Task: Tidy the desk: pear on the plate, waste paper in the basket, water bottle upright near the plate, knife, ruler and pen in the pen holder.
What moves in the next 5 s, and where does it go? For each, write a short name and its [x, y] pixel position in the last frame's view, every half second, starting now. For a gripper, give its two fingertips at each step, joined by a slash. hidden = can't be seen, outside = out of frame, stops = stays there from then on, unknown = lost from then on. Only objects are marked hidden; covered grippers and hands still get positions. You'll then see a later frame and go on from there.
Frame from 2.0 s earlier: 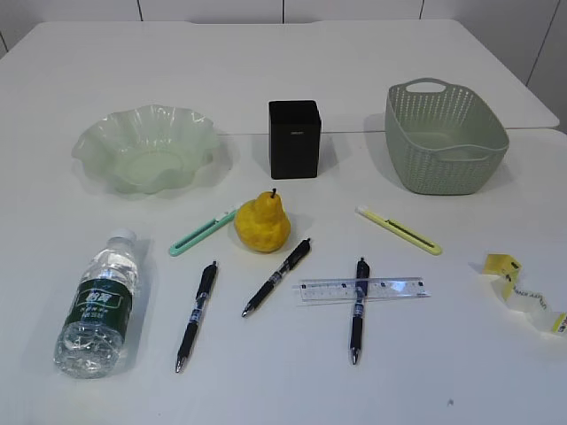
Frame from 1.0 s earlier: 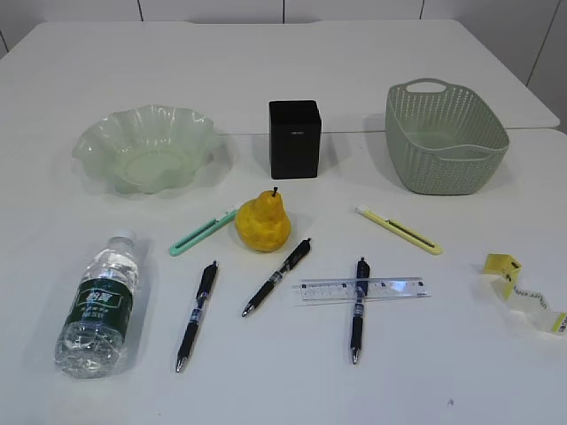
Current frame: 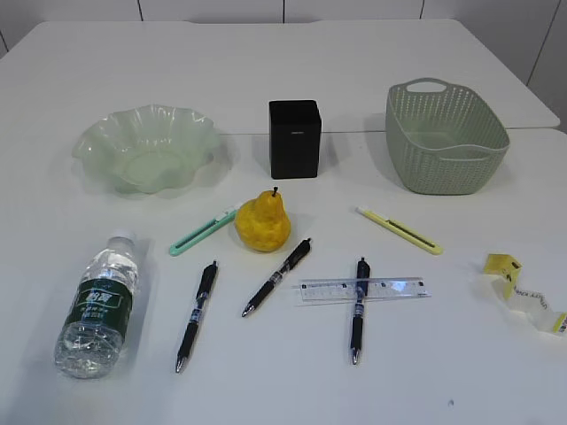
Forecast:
yellow pear: [262, 222] [262, 222] [262, 222] [262, 222] [262, 222] [262, 222] [262, 222] [262, 222] [262, 222] [263, 222] [246, 183]
robot's left gripper: outside outside [84, 88]/[122, 96] [215, 138]/[246, 143] [232, 150]/[271, 158] [240, 176]/[279, 185] [251, 188]/[290, 198] [250, 197]/[288, 209] [255, 198]/[283, 207] [260, 199]/[275, 204] [253, 168]/[269, 173]

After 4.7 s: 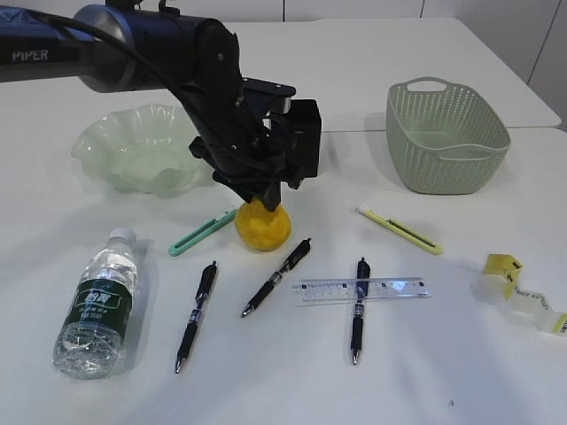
yellow pear: [263, 221] [237, 161] [182, 102] [144, 92] [148, 143] [149, 151] [152, 154] stops
robot's left gripper: [259, 198]/[275, 203] [240, 140]/[256, 146] [159, 71]/[177, 75] [136, 86]/[152, 87] [139, 125]/[154, 127] [139, 142]/[154, 144] [125, 128]/[161, 132] [74, 72]/[116, 77] outside/[19, 136] outside outside
robot's right gripper: outside outside outside outside outside outside outside outside outside [543, 268]/outside [511, 276]/[542, 262]

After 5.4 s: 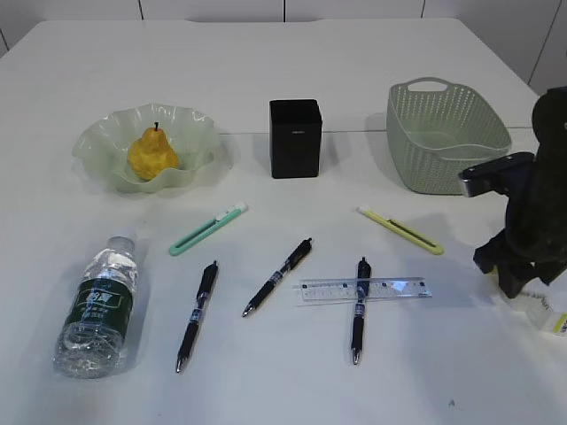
yellow and white paper strip: [524, 294] [530, 302] [534, 293] [525, 200] [499, 128] [473, 132] [446, 136] [431, 138] stops
robot's left gripper: outside outside outside outside outside outside outside outside outside outside/[32, 210] [46, 248]/[101, 251]
robot's right gripper: [513, 292]/[544, 280] [516, 299]/[540, 290] [526, 293]/[526, 293] [518, 180]/[518, 180] [479, 84]/[479, 84] [440, 95]/[449, 95] [426, 93]/[461, 94] [455, 62]/[493, 62] [447, 200]/[488, 188] [464, 216]/[506, 203] [452, 214]/[492, 200]

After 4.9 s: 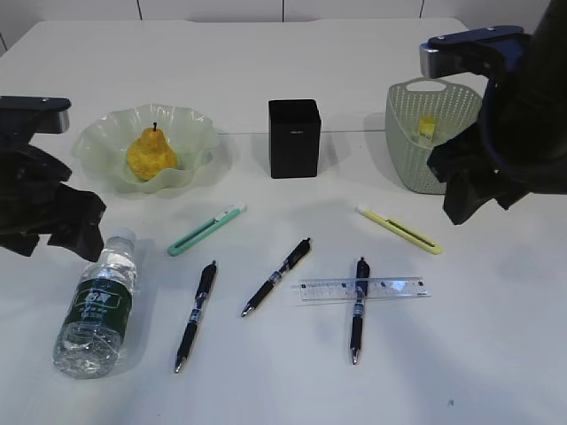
water bottle with green label: [99, 307] [99, 307] [98, 307] [99, 307] [99, 307] [101, 300] [112, 286] [103, 251] [34, 224] [49, 175] [81, 200]
robot's left gripper: [35, 249]/[91, 252] [72, 259]/[124, 262] [79, 274]/[130, 274] [83, 274]/[135, 269] [89, 280]/[137, 275] [96, 276]/[132, 272] [112, 261]/[146, 255] [101, 221]/[134, 217] [10, 202]/[44, 197] [33, 141]/[62, 139] [76, 174]/[104, 178]
robot's right gripper: [456, 214]/[497, 200] [449, 213]/[490, 198] [447, 210]/[487, 196] stops

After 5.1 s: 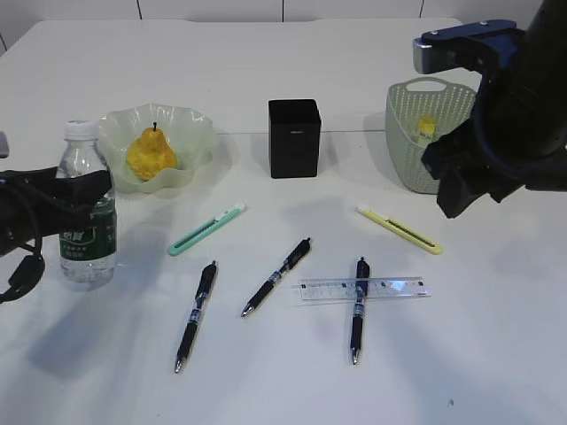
water bottle with green label: [86, 205] [97, 204] [110, 200] [116, 197] [115, 196] [113, 197] [104, 204] stops
robot's left gripper: [80, 177]/[107, 180] [93, 177]/[119, 182] [109, 181]/[134, 188] [116, 188]/[140, 194] [113, 197]/[142, 204] [107, 199]/[138, 206] [102, 219]/[138, 227] [91, 183]/[131, 193] [68, 133]/[112, 148] [23, 77]/[74, 90] outside
robot's right gripper: [448, 208]/[488, 194] [447, 205]/[487, 190] [448, 201]/[488, 186] [451, 197]/[491, 182] [450, 196]/[490, 180] [454, 196]/[493, 179] stops

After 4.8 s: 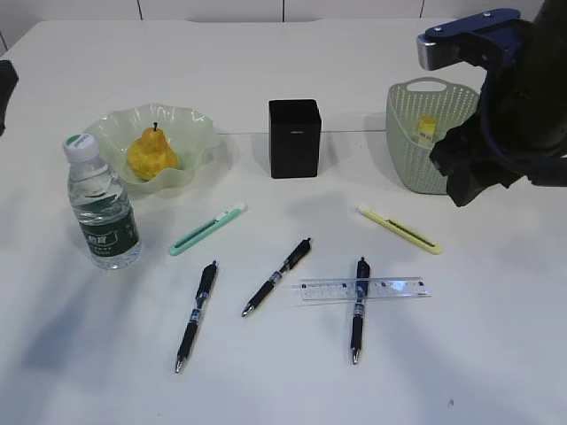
robot's left gripper: outside/[4, 76] outside outside outside [32, 2]/[79, 6] [108, 22]/[150, 32] [134, 29]/[174, 43] [188, 83]/[221, 97] [202, 126]/[231, 139] [211, 161]/[238, 173] [213, 182]/[240, 194]

